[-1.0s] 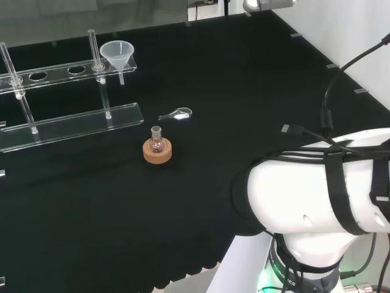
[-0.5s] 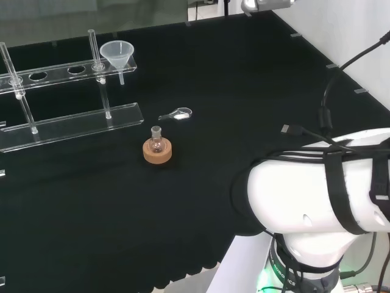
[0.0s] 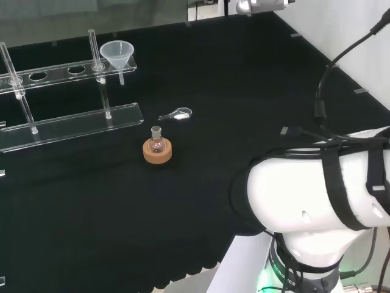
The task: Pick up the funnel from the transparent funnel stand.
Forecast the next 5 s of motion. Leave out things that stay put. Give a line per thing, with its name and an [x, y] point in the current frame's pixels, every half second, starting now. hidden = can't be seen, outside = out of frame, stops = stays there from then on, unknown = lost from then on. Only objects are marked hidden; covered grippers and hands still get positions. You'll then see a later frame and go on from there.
robot's hand: outside outside outside outside [122, 10] [107, 22] [102, 35] [104, 40] [106, 44] [110, 48] [112, 49]

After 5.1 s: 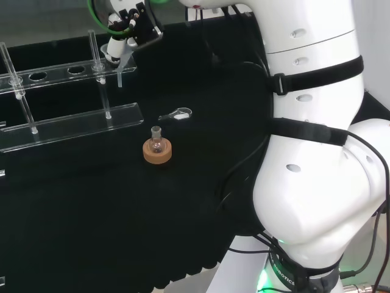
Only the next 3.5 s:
translucent plastic funnel: [118, 59] [118, 59] [118, 59] [118, 59] [118, 60] [118, 60] [115, 46] [110, 22]
robot's hand: [113, 48] [122, 51] [113, 46] [108, 43] [105, 47] [112, 57] [118, 50] [104, 18]

